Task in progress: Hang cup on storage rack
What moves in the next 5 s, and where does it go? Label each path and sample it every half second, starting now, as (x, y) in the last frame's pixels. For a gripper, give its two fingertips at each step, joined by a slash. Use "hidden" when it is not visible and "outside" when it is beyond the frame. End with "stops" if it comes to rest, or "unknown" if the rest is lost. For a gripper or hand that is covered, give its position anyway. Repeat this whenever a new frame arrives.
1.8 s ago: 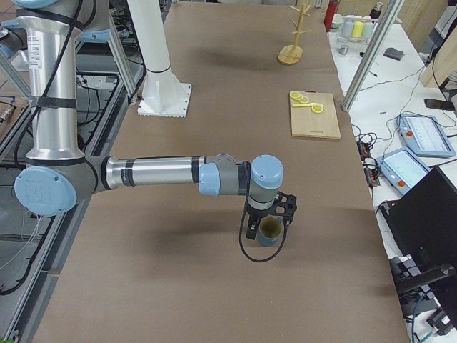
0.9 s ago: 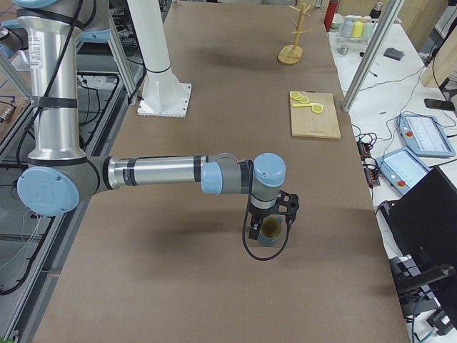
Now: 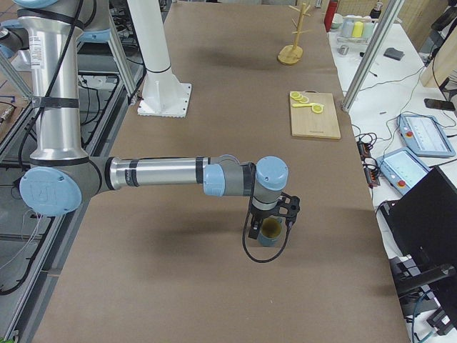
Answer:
teal cup with yellow interior: (270, 232) (270, 232) (270, 232) (270, 232) (279, 218) (295, 194) (310, 169) (287, 127) (264, 87) (261, 90) (258, 93)
robot's right gripper: (260, 210)/(254, 233) (267, 218)/(257, 240) (270, 226)/(259, 246) (269, 227)/(258, 245) (267, 230)/(264, 234) (285, 211)/(285, 212) (307, 167)/(307, 168) (288, 113)/(288, 114) (264, 89)/(265, 90) (259, 93)/(260, 93) (257, 94)/(258, 95)

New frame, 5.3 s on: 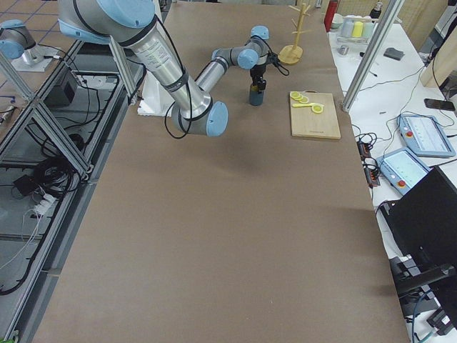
teal cup with yellow interior: (256, 95) (256, 95) (256, 94) (256, 94) (256, 94) (256, 94) (256, 94) (257, 94) (258, 93) (261, 87) (265, 81)
robot's left gripper: outside outside (269, 3)/(260, 4) (275, 39)/(264, 42) (268, 61)/(256, 63) (259, 74)/(247, 76) (259, 80)/(246, 83) (259, 83)/(248, 85) (258, 85)/(253, 86) (259, 83)/(256, 84) (261, 75)/(258, 76)
robot's right gripper: (255, 88)/(259, 94) (262, 74)/(267, 87) (282, 95)/(283, 111) (291, 131)/(289, 147) (291, 142)/(288, 157) stops

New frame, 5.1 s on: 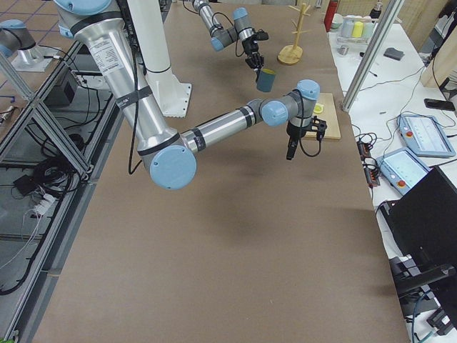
teal cup with yellow interior: (266, 80) (286, 56) (307, 31) (303, 23) (301, 15) (304, 15) (306, 15) stops
robot's left gripper: (263, 72)/(261, 73) (282, 50)/(281, 50) (298, 30)/(299, 28) (296, 22)/(297, 19) (291, 15)/(292, 11) (295, 13)/(296, 9) (298, 16)/(299, 12) stops
robot's right gripper: (292, 144)/(289, 159) (292, 138)/(289, 154) (293, 136)/(290, 151) (294, 133)/(291, 148) (293, 129)/(290, 144) (291, 127)/(288, 142) stops

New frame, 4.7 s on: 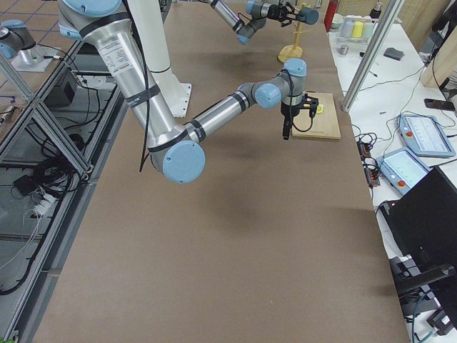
robot's left gripper: (301, 15)/(302, 12) (299, 17)/(300, 13) (297, 17)/(299, 14) (296, 18)/(297, 14) (294, 21)/(298, 10) (290, 19)/(295, 3) (283, 11)/outside (278, 1)/outside outside outside outside
robot's right gripper: (289, 125)/(286, 139) (288, 125)/(285, 139) (288, 125)/(285, 140) (288, 126)/(285, 139) (287, 126)/(284, 140) (287, 127)/(284, 141) (285, 135)/(282, 149) (283, 160)/(280, 176) (273, 191)/(272, 209) (262, 214)/(261, 235) (259, 232)/(258, 256)

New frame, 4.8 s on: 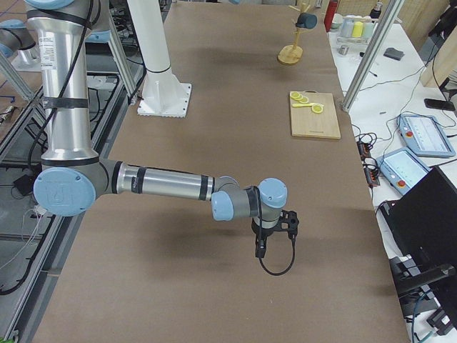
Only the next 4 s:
robot's right gripper: (259, 229)/(258, 252) (263, 232)/(261, 256) (268, 219)/(264, 244) (272, 197)/(268, 221) (268, 198)/(264, 221) (269, 197)/(265, 221) (270, 197)/(266, 221) (270, 199)/(265, 223) (269, 200)/(265, 224)

